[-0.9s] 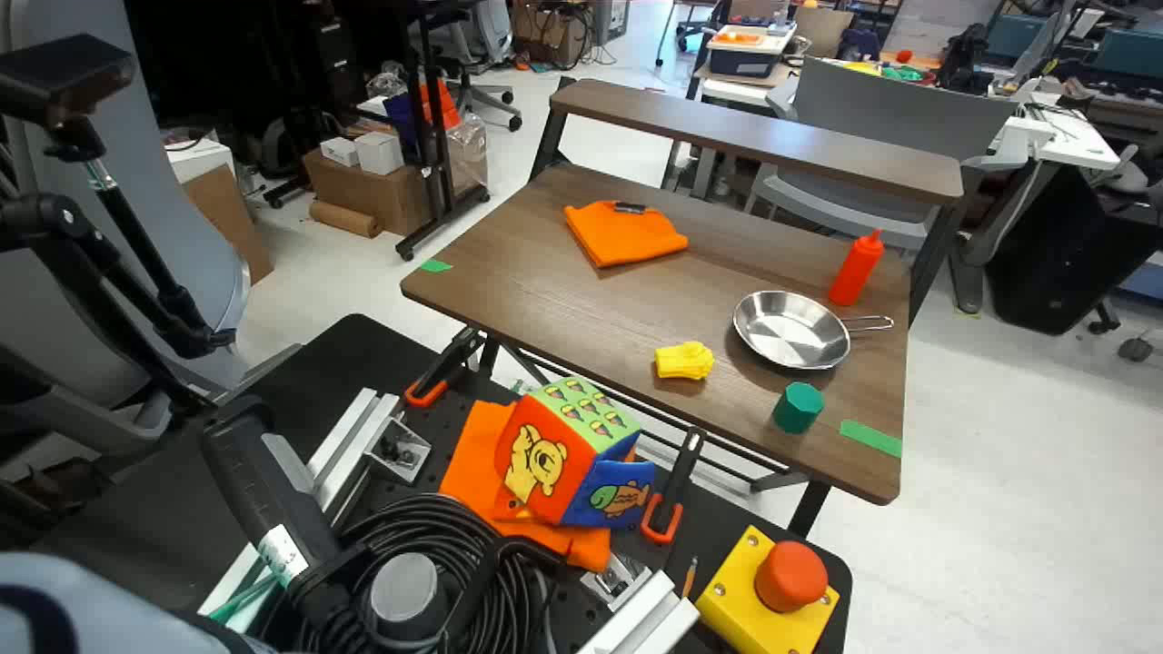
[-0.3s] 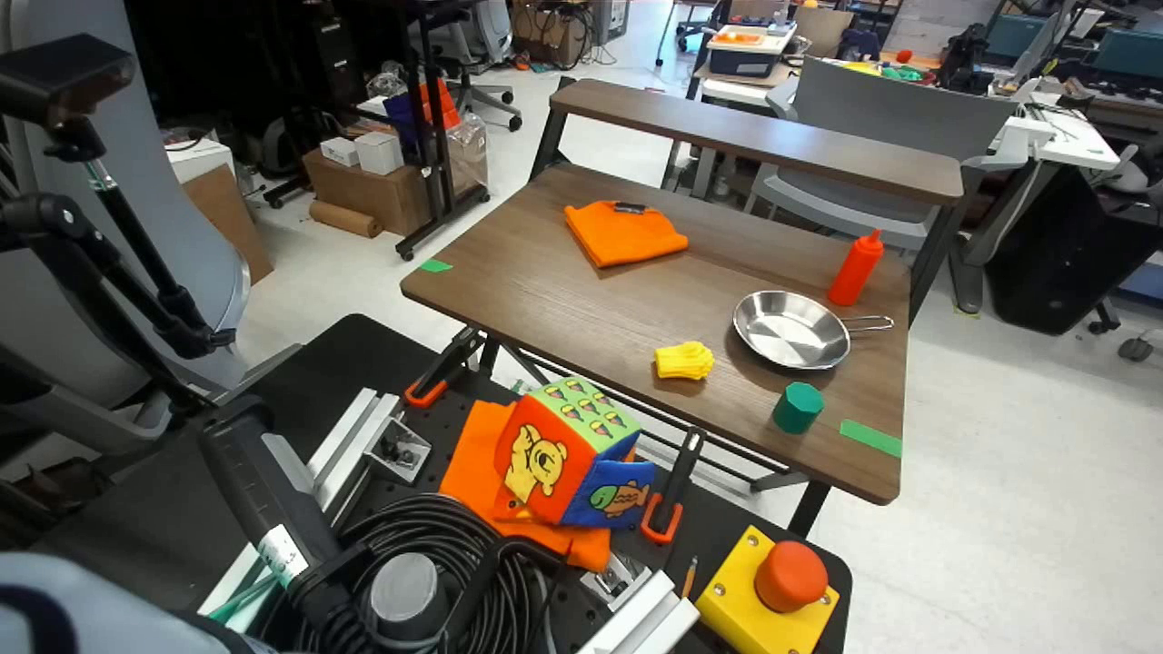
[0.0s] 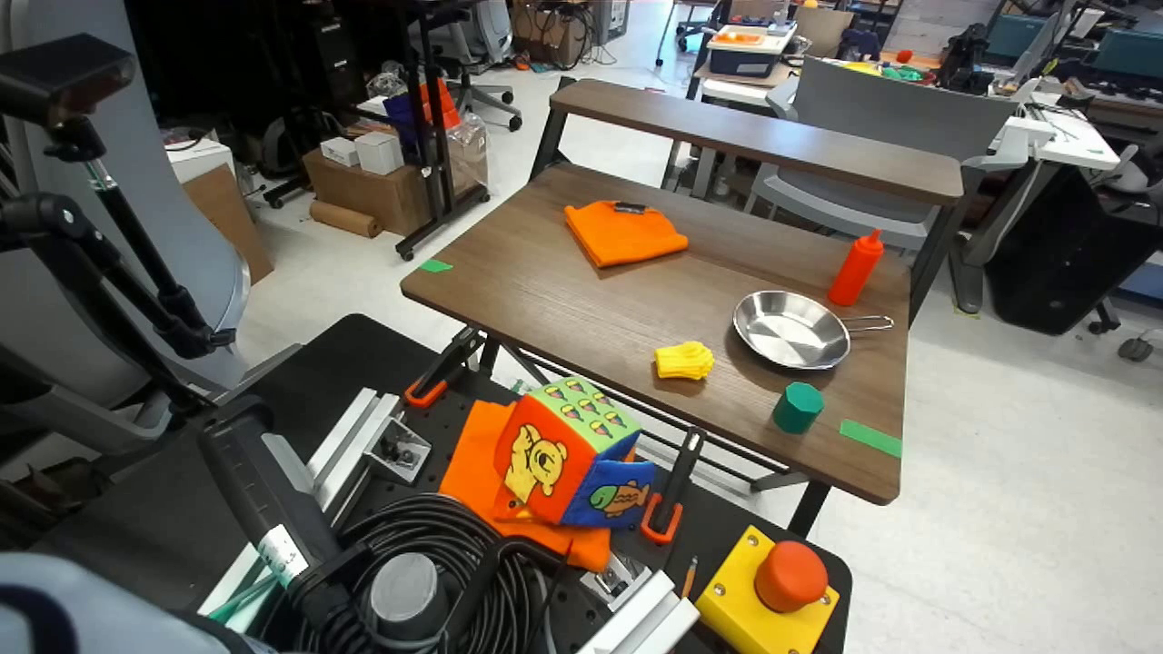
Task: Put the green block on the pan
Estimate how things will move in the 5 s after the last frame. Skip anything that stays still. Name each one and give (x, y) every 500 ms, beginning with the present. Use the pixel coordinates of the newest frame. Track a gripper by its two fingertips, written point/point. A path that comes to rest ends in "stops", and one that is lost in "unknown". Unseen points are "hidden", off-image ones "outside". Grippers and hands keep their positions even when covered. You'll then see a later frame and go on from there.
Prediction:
green cylindrical block: (798, 407) (798, 407) (798, 407) (798, 407) (798, 407) (798, 407) (798, 407) (798, 407) (799, 408) (824, 380) (856, 310)
gripper: outside (932, 50)/(724, 58) (1018, 223)/(832, 202) (958, 324)/(822, 291) (900, 339)/(797, 308) (841, 365)/(754, 337) (829, 393)/(746, 362) (836, 413)/(753, 379) (824, 425)/(772, 401) (836, 406)/(797, 387) (879, 319)/(839, 301)

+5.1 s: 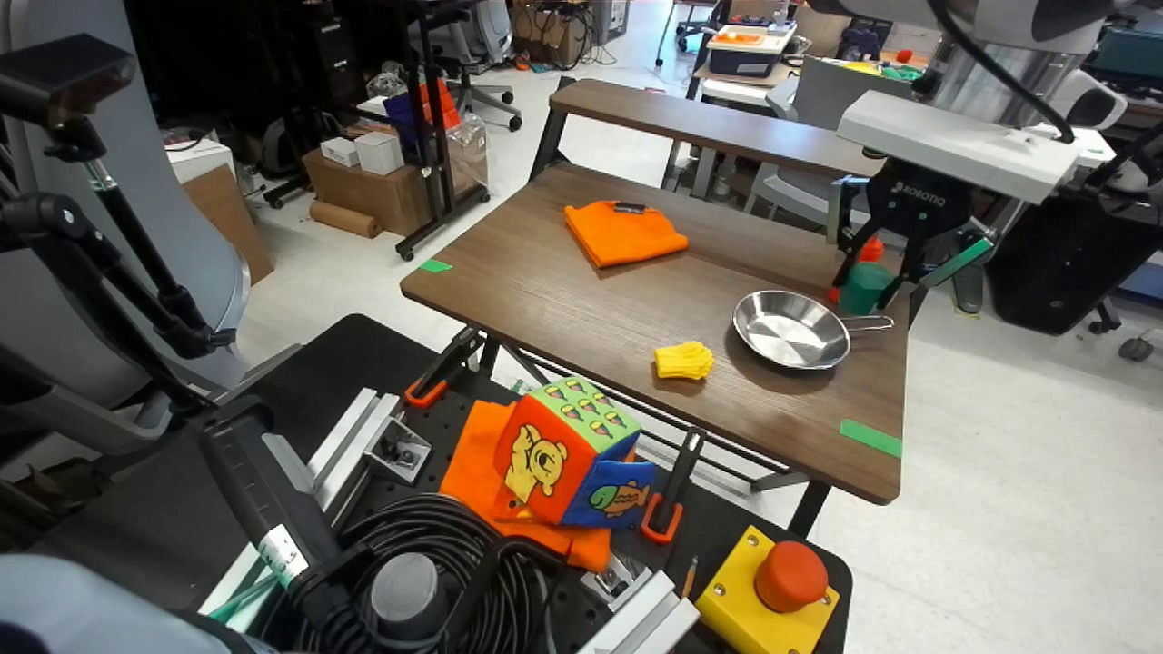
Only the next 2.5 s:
green cylindrical block: (865, 289) (831, 287) (803, 304) (786, 320) stops
gripper: (879, 307)/(840, 289) (843, 301)/(810, 284) (812, 321)/(781, 305) (798, 335)/(768, 320) (819, 316)/(759, 289) (849, 304)/(770, 275)

